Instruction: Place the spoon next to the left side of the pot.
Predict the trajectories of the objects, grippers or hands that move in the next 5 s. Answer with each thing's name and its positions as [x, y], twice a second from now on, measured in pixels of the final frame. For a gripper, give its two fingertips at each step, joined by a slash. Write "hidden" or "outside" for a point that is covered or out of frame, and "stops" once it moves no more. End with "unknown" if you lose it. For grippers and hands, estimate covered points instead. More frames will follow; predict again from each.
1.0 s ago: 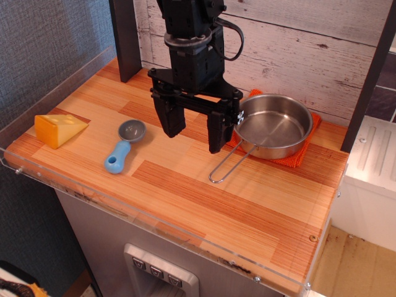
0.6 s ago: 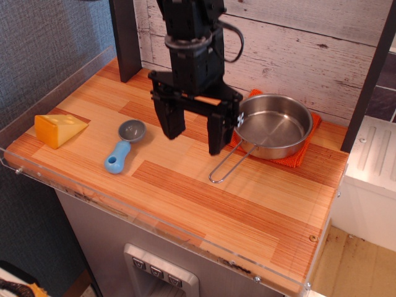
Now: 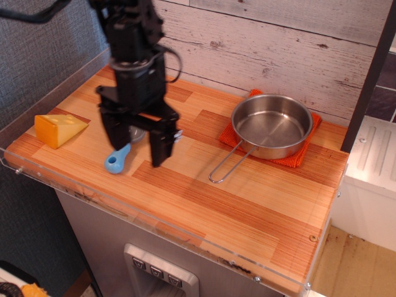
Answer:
blue-handled gray spoon: [125, 146] [125, 146] [125, 146] [124, 146] [134, 135] [161, 108] [178, 94] [186, 102] [197, 105] [200, 103] [200, 103]
black gripper: [119, 148]/[157, 166] [99, 160]/[142, 173] [98, 163]/[139, 174] [103, 161]/[130, 170] [119, 149]/[137, 156] [145, 123]/[165, 130] [164, 108]/[183, 114] [172, 114]/[191, 120] [184, 116]/[202, 122] [180, 111]/[212, 120] [168, 93]/[209, 105]

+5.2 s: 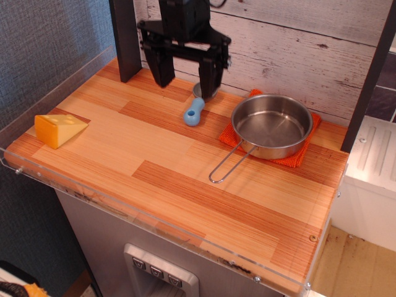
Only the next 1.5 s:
black gripper: [163, 86]/[207, 99] [157, 133]/[200, 148] [157, 137]/[198, 154] [157, 137]/[198, 154]

